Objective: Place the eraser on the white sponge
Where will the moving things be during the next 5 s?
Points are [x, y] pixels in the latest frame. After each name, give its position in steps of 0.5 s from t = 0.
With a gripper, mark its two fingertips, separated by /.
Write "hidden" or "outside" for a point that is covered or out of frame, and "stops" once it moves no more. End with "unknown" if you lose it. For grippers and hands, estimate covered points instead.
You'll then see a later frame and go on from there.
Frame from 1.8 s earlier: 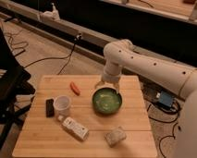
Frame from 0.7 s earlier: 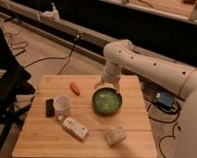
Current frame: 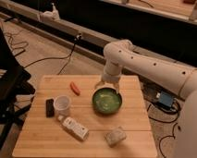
robot's right gripper: [98, 89]/[118, 92] [98, 89]/[118, 92] [88, 87]/[108, 86] [71, 87]/[91, 85] [72, 86]/[91, 84] [62, 87]/[81, 84] [46, 94]/[65, 88] [42, 96]/[62, 89] [40, 100]/[59, 93] [36, 107]/[55, 100] [36, 114]/[55, 107]

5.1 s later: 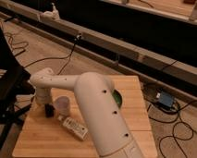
black rectangular eraser: [50, 109] [48, 108] [48, 101] [59, 82] [79, 78] [103, 87] [104, 114] [101, 123] [103, 128] [108, 134] [114, 135]
robot's right gripper: [36, 114]/[55, 108] [46, 111]/[54, 108] [49, 101]/[50, 100] [58, 80]/[59, 79] [83, 70]/[85, 70] [106, 88]/[107, 88] [109, 113]/[110, 113] [102, 121]/[104, 121] [103, 122]/[104, 122] [109, 132]/[114, 134] [109, 128]/[126, 137]

